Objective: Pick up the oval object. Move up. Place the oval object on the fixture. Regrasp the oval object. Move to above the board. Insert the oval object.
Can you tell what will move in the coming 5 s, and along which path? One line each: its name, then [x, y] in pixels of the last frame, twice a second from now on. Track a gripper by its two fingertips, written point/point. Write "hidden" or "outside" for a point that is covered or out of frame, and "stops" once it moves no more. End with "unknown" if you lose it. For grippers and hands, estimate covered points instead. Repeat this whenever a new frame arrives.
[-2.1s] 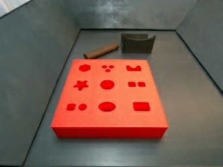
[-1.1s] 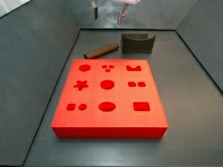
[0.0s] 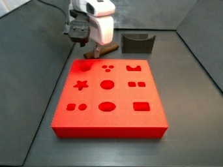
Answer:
brown oval peg: [101, 51] [101, 51] [101, 51] [100, 50] [98, 48] [99, 49] [98, 44] [98, 35] [98, 24] [97, 12] [95, 1]
gripper: [97, 56]/[85, 48] [93, 57]/[80, 49] [94, 61]/[82, 52] [91, 58]/[86, 54] [91, 57]/[85, 54] [92, 58]/[86, 54] [91, 54]/[85, 51] [91, 44]/[85, 41] [90, 34]/[84, 30] [89, 22]/[82, 19] [89, 10]/[81, 7]

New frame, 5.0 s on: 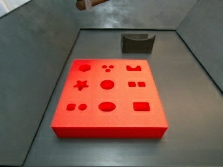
brown oval peg: [95, 1] [98, 3] [104, 4] [114, 4] [124, 5] [133, 5] [139, 9] [139, 12] [137, 27] [137, 33] [138, 36]
gripper: [89, 10]/[81, 7] [100, 10]/[90, 8] [110, 10]/[98, 10] [119, 10]/[107, 10] [131, 8]/[119, 8] [142, 8]/[130, 8] [150, 7]/[138, 7] [150, 7]/[138, 6] [147, 24]/[136, 23] [146, 33]/[135, 33] [150, 34]/[131, 33]

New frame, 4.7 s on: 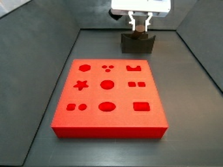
gripper: [146, 33]/[135, 33] [153, 31]/[130, 30] [158, 11]/[132, 10] [154, 2]/[128, 1] [139, 2]/outside [123, 13]/[98, 11] [119, 36]/[98, 31] [118, 40]/[101, 29] [116, 40]/[105, 26] [114, 40]/[109, 20] [110, 40]/[111, 18]

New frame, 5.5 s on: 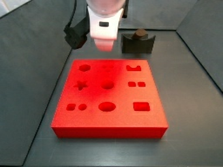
brown oval peg: [138, 37] [138, 37] [138, 37] hidden hidden hidden hidden [142, 16] [147, 1] hidden hidden
gripper: [109, 40]/[111, 18] [110, 40]/[110, 17] [118, 40]/[118, 17] [125, 40]/[126, 17] [131, 40]/[132, 18] [136, 40]/[136, 18] [139, 36]/[140, 23] [146, 18]/[147, 7] outside outside outside

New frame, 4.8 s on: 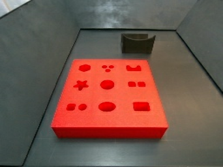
brown oval peg: hidden [119, 1] [99, 4] [98, 8] [106, 11] [106, 13] [104, 19] [103, 24] [102, 31] [103, 43] [106, 56]
gripper: outside outside outside outside outside outside outside outside [111, 8]/[102, 2] [105, 40]/[100, 30] [104, 62]/[102, 50]

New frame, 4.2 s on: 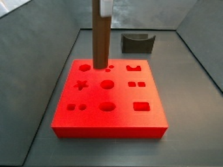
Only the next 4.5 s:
brown oval peg: [101, 35] [104, 48] [107, 62] [108, 74] [105, 78] [106, 79] [106, 82] [107, 89] [107, 95] [107, 97]
gripper: [109, 18]/[102, 11] [103, 58]/[100, 46] [110, 67]/[108, 54] [112, 63]/[110, 51] [108, 68]/[107, 55] [109, 69]/[108, 57] [111, 70]/[110, 58] [110, 78]/[109, 65] [110, 89]/[109, 76] [110, 89]/[109, 76]

